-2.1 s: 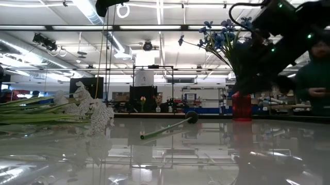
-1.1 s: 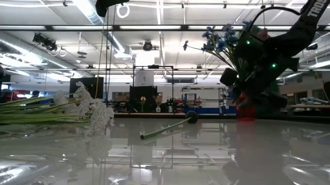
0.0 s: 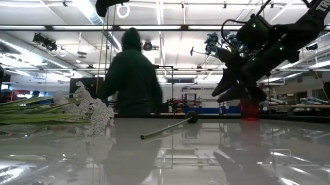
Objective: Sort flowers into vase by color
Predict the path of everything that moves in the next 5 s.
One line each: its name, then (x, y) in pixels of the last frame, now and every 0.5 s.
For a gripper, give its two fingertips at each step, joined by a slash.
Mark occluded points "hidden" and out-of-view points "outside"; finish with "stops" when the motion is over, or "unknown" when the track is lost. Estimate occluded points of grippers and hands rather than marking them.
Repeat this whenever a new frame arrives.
white flower bunch: (77, 110) (77, 110) (77, 110) (77, 110) (77, 110) (77, 110) (77, 110) (77, 110) (78, 110) (80, 110) (115, 79)
robot's left gripper: outside outside outside outside outside outside (125, 33)/(129, 24) (95, 84)/(104, 81) (77, 110)/(88, 111) (82, 119)/(85, 119) (120, 84)/(120, 83)
robot's right gripper: (212, 96)/(217, 102) (190, 45)/(191, 53) outside/(177, 8) outside/(177, 4) outside/(182, 9) (181, 3)/(183, 12) (185, 36)/(189, 45) (199, 55)/(204, 64) (205, 61)/(211, 69) (205, 60)/(211, 69) (187, 39)/(191, 48)

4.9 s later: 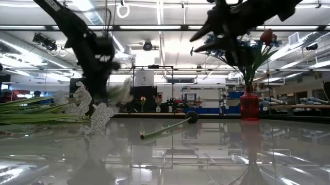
white flower bunch: (107, 95) (148, 14) (160, 12) (165, 12) (168, 13) (181, 10) hidden hidden hidden hidden hidden
robot's left gripper: (107, 98)/(108, 98) (148, 22)/(148, 21) (166, 12)/(166, 11) (171, 10)/(171, 9) (171, 19)/(171, 14) (136, 4)/outside outside stops
robot's right gripper: (192, 43)/(196, 52) (176, 10)/(178, 20) outside/(174, 13) outside/(168, 12) (166, 13)/(166, 14) outside outside outside outside outside outside

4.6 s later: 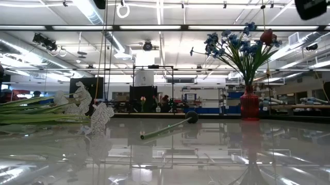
white flower bunch: hidden hidden hidden (310, 8) (303, 13) (308, 15) (306, 13) stops
robot's left gripper: outside outside outside outside outside outside outside outside (127, 0)/outside (161, 66)/(168, 51) (184, 117)/(195, 108)
robot's right gripper: outside outside outside outside/(329, 6) outside outside outside outside outside outside outside

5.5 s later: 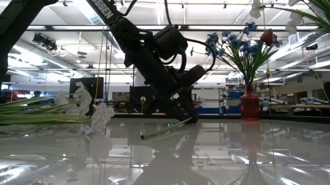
ball-headed flower stem: (175, 125) (181, 80) (187, 35) hidden (208, 7) (213, 15) (239, 10) hidden (299, 16) (312, 11) hidden
robot's left gripper: (188, 125)/(196, 121) (191, 114)/(192, 114) (200, 22)/(200, 22) outside outside outside outside outside stops

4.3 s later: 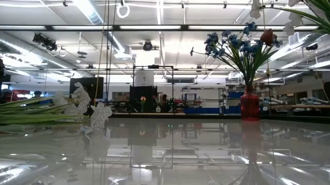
robot's left gripper: outside outside outside outside outside outside outside outside outside (165, 14)/(168, 4) (63, 54)/(69, 50)

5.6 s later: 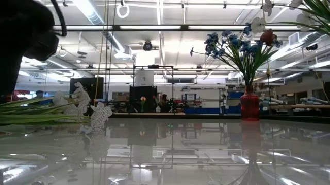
white flower bunch: (56, 110) (58, 112) (59, 114) (75, 104) (140, 20) (186, 4) (206, 3) (228, 5) (251, 8) (301, 29) (317, 9)
robot's left gripper: outside/(6, 95) outside/(7, 103) outside/(3, 135) (53, 109)/(55, 108) (144, 19)/(144, 18) outside outside outside outside outside outside

